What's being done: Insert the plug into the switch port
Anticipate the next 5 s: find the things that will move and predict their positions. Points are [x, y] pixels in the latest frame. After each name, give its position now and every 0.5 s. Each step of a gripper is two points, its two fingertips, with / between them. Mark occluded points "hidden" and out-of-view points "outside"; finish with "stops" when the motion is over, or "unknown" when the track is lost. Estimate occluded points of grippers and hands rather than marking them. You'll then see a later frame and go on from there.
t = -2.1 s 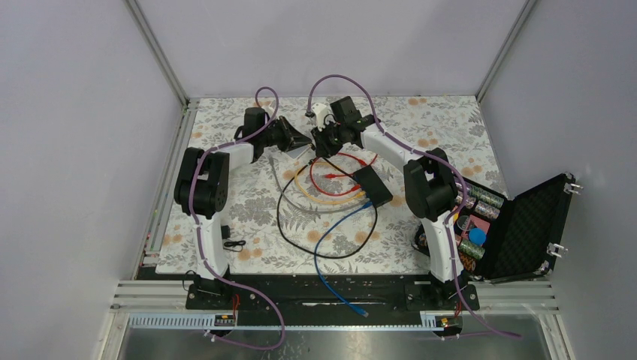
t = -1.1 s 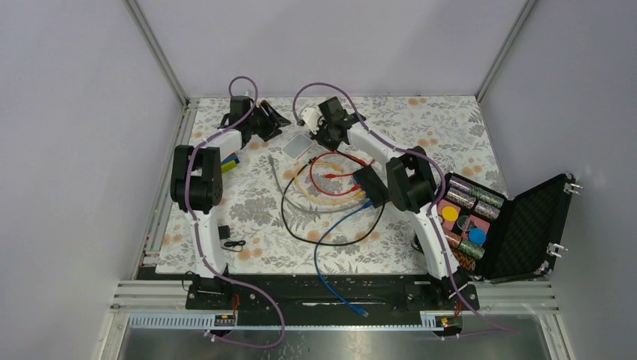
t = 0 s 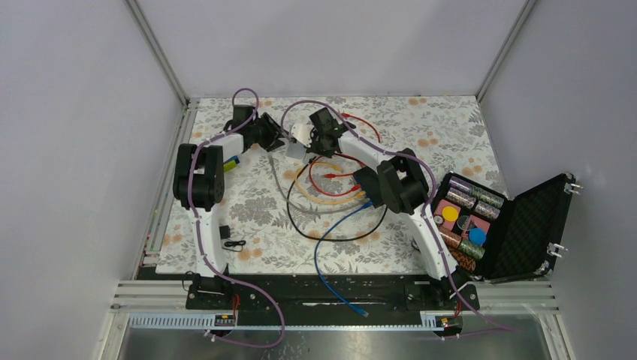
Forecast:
robot's left gripper: [283, 143]/[290, 135] [285, 141]/[291, 134] [287, 142]/[293, 135] [289, 143]/[295, 137] [291, 142]/[297, 136] [292, 142]/[297, 137] [293, 142]/[299, 136] [294, 142]/[300, 137] [294, 144]/[299, 141] stops

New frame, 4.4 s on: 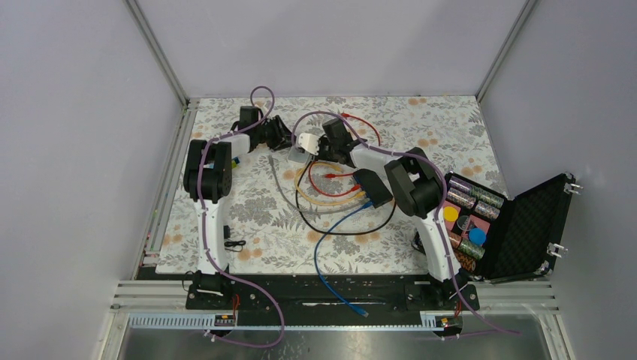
small white network switch: [301, 154] [301, 154] [302, 154] [303, 154] [301, 153] [298, 148] [296, 144] [314, 128] stops
red ethernet cable: [360, 147] [360, 147] [360, 147] [360, 147] [360, 147] [360, 147] [360, 147] [360, 147] [357, 144] [358, 105] [350, 102]
robot's left gripper: [295, 144]/[300, 140] [296, 144]/[300, 142] [299, 144]/[303, 142] [300, 141]/[303, 140] [293, 144]/[301, 142] [273, 134]/[288, 128] [265, 152]/[282, 147] [270, 156]/[288, 152] [256, 157]/[278, 148] [259, 157]/[277, 146] [267, 129]/[279, 127]
robot's right gripper: [324, 151]/[324, 151] [324, 151]/[324, 151] [325, 151]/[325, 151] [325, 148]/[325, 148] [321, 155]/[322, 149] [338, 137]/[350, 122] [369, 131]/[384, 128] [371, 151]/[382, 151] [376, 146]/[376, 146] [381, 94]/[381, 94] [374, 98]/[374, 98]

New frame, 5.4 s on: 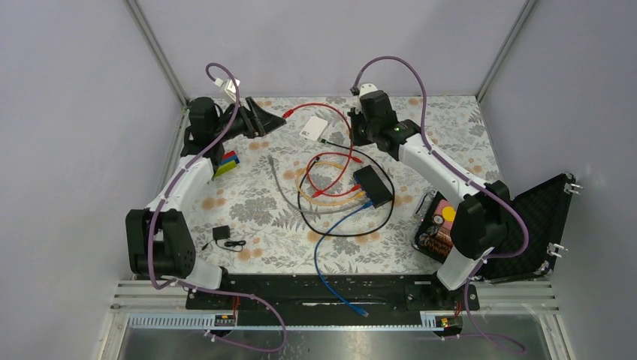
red ethernet cable: [330, 142] [328, 154] [326, 155] [325, 158] [321, 171] [314, 188] [313, 193] [317, 195] [323, 200] [336, 202] [346, 201]
robot's left gripper: [275, 121]/[284, 120] [276, 121]/[284, 116] [279, 126]/[285, 119] [284, 126]/[287, 122] [288, 135]/[288, 134] [290, 147]/[290, 147] [300, 149]/[300, 149] [301, 150]/[301, 149] [288, 145]/[302, 141] [296, 109]/[320, 117] [298, 126]/[318, 138]
robot's right gripper: [352, 135]/[352, 135] [350, 151]/[350, 151] [347, 152]/[347, 152] [346, 158]/[346, 158] [346, 159]/[351, 158] [323, 138]/[327, 130] [305, 155]/[305, 148] [307, 151]/[308, 145] [318, 150]/[318, 150] [350, 155]/[350, 155] [360, 153]/[360, 153]

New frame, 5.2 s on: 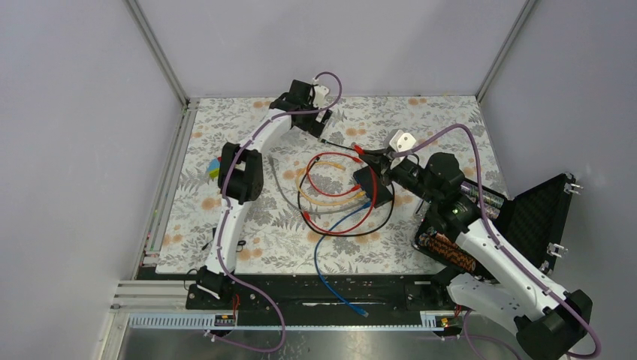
small white network switch: [314, 128] [314, 128] [314, 130] [311, 135] [296, 146] [286, 153] [287, 154] [297, 155] [302, 154] stops
red ethernet cable: [347, 200] [351, 197] [353, 197] [353, 197] [347, 192] [341, 187] [339, 184] stops
robot's left gripper: [300, 121]/[320, 133] [303, 129]/[321, 135] [297, 136]/[314, 138] [293, 141]/[308, 144] [274, 160]/[290, 163] [255, 143]/[271, 139] [278, 145]/[291, 140] [291, 145]/[302, 141] stops
robot's right gripper: [362, 152]/[362, 152] [366, 150]/[366, 150] [368, 149]/[368, 149] [369, 149]/[369, 149] [359, 156]/[359, 156] [330, 132]/[330, 132] [331, 147]/[331, 147] [328, 149]/[328, 149] [319, 148]/[319, 148] [320, 145]/[320, 145] [326, 147]/[326, 147]

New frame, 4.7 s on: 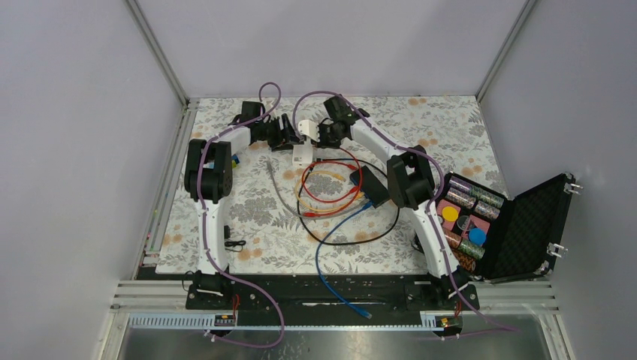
small white network switch: [303, 154] [303, 154] [303, 154] [300, 155] [297, 156] [295, 157] [293, 158] [290, 160] stops
robot's left gripper: [293, 147]/[302, 142] [292, 147]/[302, 142] [293, 147]/[301, 142] [293, 149]/[301, 143] [290, 151]/[297, 145] [290, 150]/[296, 144] [287, 154]/[293, 147] [286, 153]/[292, 147] [286, 152]/[292, 147] [287, 153]/[292, 149] [279, 151]/[288, 145]
robot's right gripper: [323, 146]/[323, 146] [328, 149]/[328, 149] [324, 150]/[324, 150] [320, 152]/[320, 152] [317, 152]/[317, 152] [315, 152]/[315, 152] [310, 155]/[310, 155] [309, 157]/[309, 157] stops

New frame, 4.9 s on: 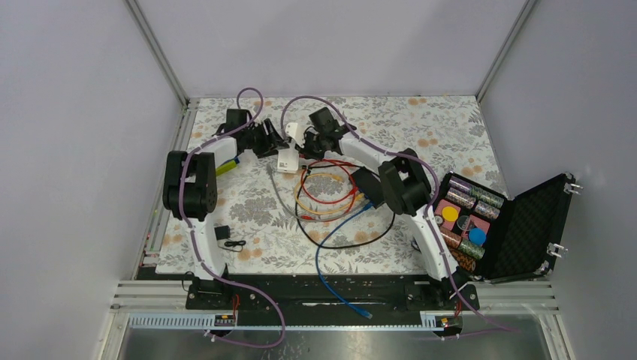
small white network switch: [288, 160] [279, 163] [281, 150] [291, 155] [296, 158] [298, 155] [299, 152] [302, 157] [306, 164] stops
red ethernet cable: [331, 189] [328, 191] [329, 189] [318, 201] [311, 205] [310, 205] [306, 206] [303, 211] [303, 215] stops
black ethernet cable: [344, 206] [342, 207] [341, 208] [338, 220] [337, 224] [337, 224] [335, 224] [333, 231] [332, 241] stops
grey ethernet cable: [305, 201] [305, 203] [305, 207] [302, 215] stops
robot's left gripper: [280, 152]/[289, 146] [265, 156]/[282, 146] [253, 156]/[273, 145] [273, 158]/[285, 152] [286, 156]/[290, 154] [277, 163]/[293, 157] [282, 162]/[292, 156] [292, 160]/[294, 158] [297, 170]/[300, 168] stops
robot's right gripper: [305, 156]/[305, 156] [296, 158]/[296, 158] [299, 151]/[299, 151] [310, 163]/[310, 163] [314, 166]/[314, 166] [318, 164]/[318, 164] [311, 159]/[311, 159] [310, 172]/[322, 160] [316, 150]/[319, 143] [313, 149]/[311, 149] [310, 159]/[308, 160]

